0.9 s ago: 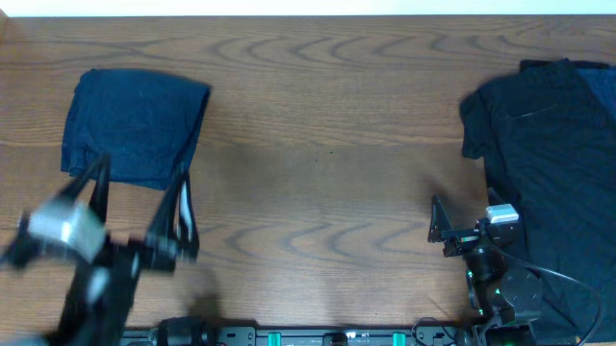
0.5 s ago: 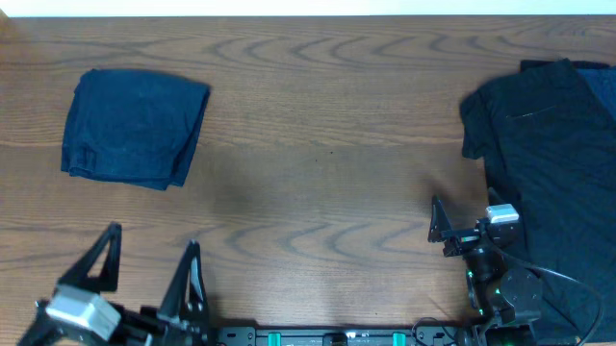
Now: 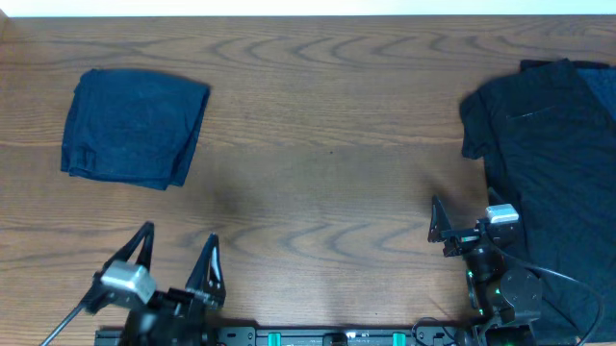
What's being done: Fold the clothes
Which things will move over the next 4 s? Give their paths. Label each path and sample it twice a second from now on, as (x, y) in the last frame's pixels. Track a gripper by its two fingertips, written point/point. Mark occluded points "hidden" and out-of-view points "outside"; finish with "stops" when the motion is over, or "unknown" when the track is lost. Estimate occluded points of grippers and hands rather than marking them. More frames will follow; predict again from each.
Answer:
robot's left gripper: (153, 221)/(214, 233) (169, 186)/(222, 195) (162, 189)/(212, 186) (162, 197)/(213, 193) stops

